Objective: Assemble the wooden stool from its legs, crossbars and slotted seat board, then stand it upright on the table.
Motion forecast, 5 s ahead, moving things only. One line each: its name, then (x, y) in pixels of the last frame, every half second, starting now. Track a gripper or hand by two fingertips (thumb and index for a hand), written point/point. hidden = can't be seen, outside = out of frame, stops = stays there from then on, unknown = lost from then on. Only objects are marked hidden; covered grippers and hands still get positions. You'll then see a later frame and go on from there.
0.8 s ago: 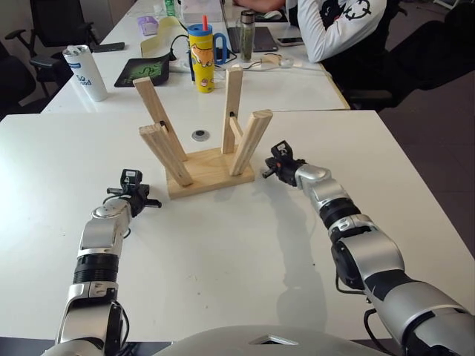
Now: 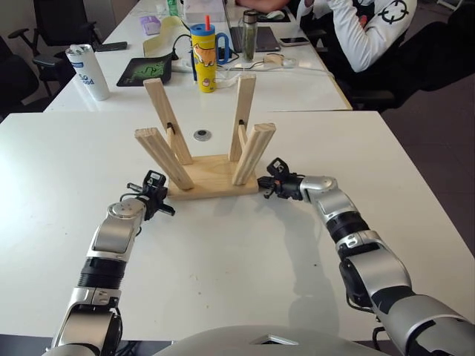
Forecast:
wooden stool: (209, 148) (213, 145) (193, 151) (181, 154) (205, 149) (225, 144) (229, 143) (236, 158) (234, 163) stops
left gripper: (163, 188)/(167, 190) (173, 171)/(177, 174) (135, 106)/(141, 108) (112, 107)/(118, 109) (148, 177)/(153, 178) (175, 187)/(180, 189) (179, 175)/(183, 177) (181, 189)/(185, 191) (173, 195)/(177, 198) (177, 201)/(182, 204) (176, 201)/(180, 204)
right gripper: (257, 182)/(259, 179) (269, 181)/(270, 177) (264, 157)/(266, 154) (262, 143)/(264, 139) (271, 155)/(273, 152) (282, 168)/(285, 165) (280, 164)/(283, 161) (288, 183)/(291, 179) (292, 193)/(295, 190) (283, 201)/(286, 198) (278, 205)/(281, 201)
human hand on the left: (310, 3)/(307, 5) (340, 33)/(338, 36) (326, 23)/(322, 27) (308, 11)/(302, 14) (276, 7)/(270, 11) (266, 11)/(260, 16) stops
human hand on the right: outside (347, 33)/(339, 38) (341, 66)/(339, 72) (339, 88)/(341, 93) outside outside outside outside outside outside outside

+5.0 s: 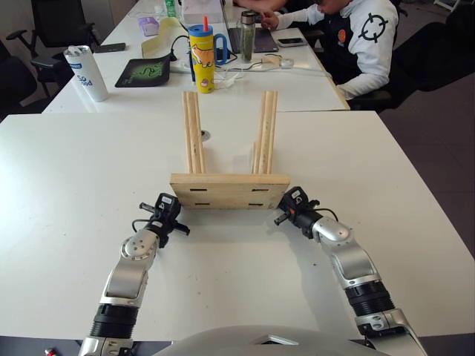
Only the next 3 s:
wooden stool: (230, 164) (243, 145) (239, 124) (235, 111) (236, 123) (237, 131) (237, 131)
left gripper: (176, 201)/(180, 204) (183, 175)/(187, 178) (175, 144)/(179, 146) (164, 118)/(168, 120) (142, 117)/(146, 117) (135, 129)/(139, 128) (150, 161)/(155, 161)
right gripper: (278, 205)/(281, 201) (286, 188)/(289, 185) (293, 151)/(297, 147) (304, 118)/(307, 115) (326, 106)/(331, 104) (332, 111)/(337, 111) (314, 145)/(318, 144)

